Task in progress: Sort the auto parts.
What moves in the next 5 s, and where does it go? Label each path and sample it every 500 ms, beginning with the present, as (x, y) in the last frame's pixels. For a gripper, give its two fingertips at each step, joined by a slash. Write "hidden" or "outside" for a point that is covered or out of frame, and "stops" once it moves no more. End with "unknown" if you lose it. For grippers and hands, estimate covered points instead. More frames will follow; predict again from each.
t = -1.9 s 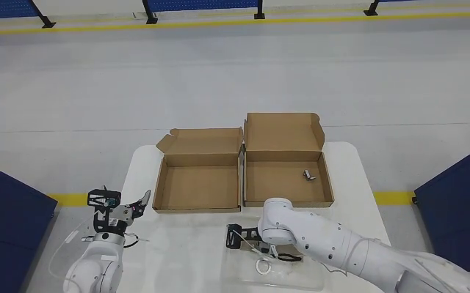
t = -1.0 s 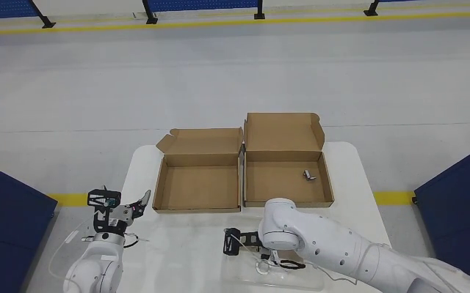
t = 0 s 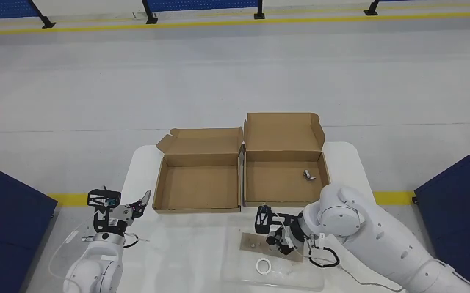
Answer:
small silver metal fitting: (271, 248) (272, 240) (272, 237) (283, 242) (298, 240) (322, 219) (335, 205) (334, 191) (346, 173) (356, 162) (331, 171)
robot's right gripper: (271, 248)/(271, 248) (272, 238)/(272, 237) (274, 235)/(274, 235) (279, 241)/(279, 241) (294, 238)/(293, 238) (337, 209)/(336, 210) (334, 202)/(333, 203) (340, 181)/(339, 183) (329, 180)/(327, 181) (355, 159)/(354, 161) (324, 168)/(322, 169)

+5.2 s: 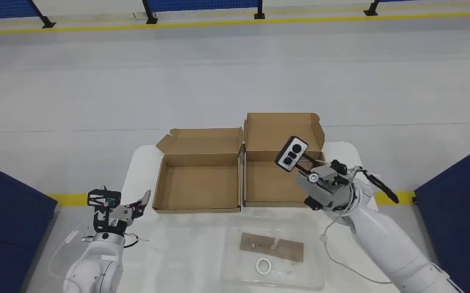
small silver metal fitting: (314, 178) (351, 167) (331, 175) (320, 173) (295, 189) (291, 173) (287, 157) hidden hidden hidden hidden
robot's right gripper: (315, 175)/(314, 177) (349, 165)/(348, 167) (331, 173)/(330, 174) (322, 171)/(321, 173) (297, 186)/(296, 187) (297, 182)/(297, 183) (289, 149)/(289, 150) (281, 156)/(281, 157) (284, 155)/(284, 156) (290, 162)/(291, 162) (289, 168)/(290, 168)

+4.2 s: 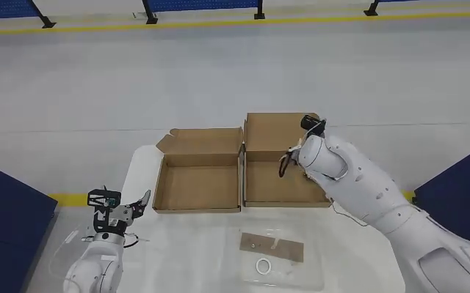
robot's right gripper: (294, 156)/(295, 156) (288, 167)/(289, 167) (291, 172)/(292, 172) (293, 175)/(293, 175) (292, 175)/(295, 176) (271, 155)/(301, 172) (270, 155)/(302, 172) (256, 160)/(294, 163) (254, 167)/(292, 165) (253, 207)/(281, 178) (255, 230)/(272, 190)

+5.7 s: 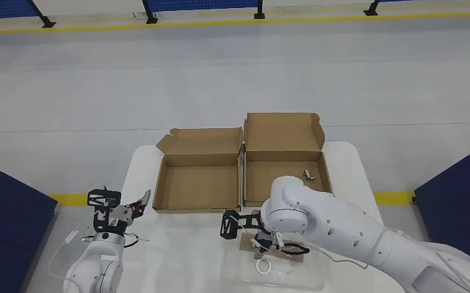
robot's right gripper: (257, 260)/(261, 213) (256, 273)/(256, 226) (251, 269)/(254, 224) (249, 267)/(253, 223) (250, 269)/(253, 226) (250, 269)/(252, 230) (249, 255)/(251, 240) (251, 253)/(252, 240) (253, 249)/(253, 243) (253, 247)/(253, 246) (253, 248)/(254, 247)

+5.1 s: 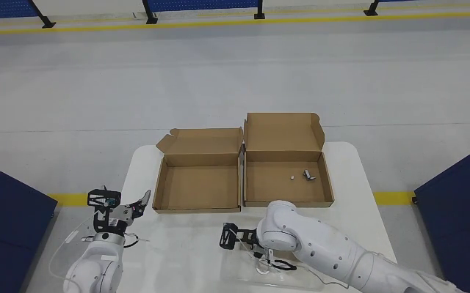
small silver metal fitting: hidden (263, 248) (262, 251) (263, 252) (278, 251) (294, 260) (344, 269) (372, 252) (368, 220) (342, 213) (348, 204)
robot's right gripper: (253, 248)/(254, 247) (262, 248)/(263, 247) (266, 253)/(266, 252) (265, 250)/(264, 249) (269, 250)/(269, 249) (295, 254)/(294, 254) (361, 266)/(359, 267) (383, 264)/(380, 265) (370, 216)/(367, 218) (345, 209)/(343, 211) (350, 200)/(348, 201)

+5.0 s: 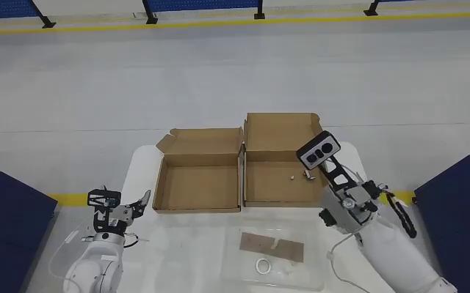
small silver metal fitting: (348, 204) (365, 193) (358, 195) (352, 194) (329, 195) (319, 199) (302, 184) (299, 177) (296, 171) hidden hidden
robot's right gripper: (350, 200)/(348, 201) (368, 189)/(366, 190) (355, 194)/(353, 195) (364, 192)/(361, 193) (335, 191)/(333, 192) (320, 198)/(319, 199) (299, 181)/(299, 181) (300, 178)/(300, 179) (296, 170)/(297, 170) (289, 168)/(290, 168) (282, 169)/(283, 169)

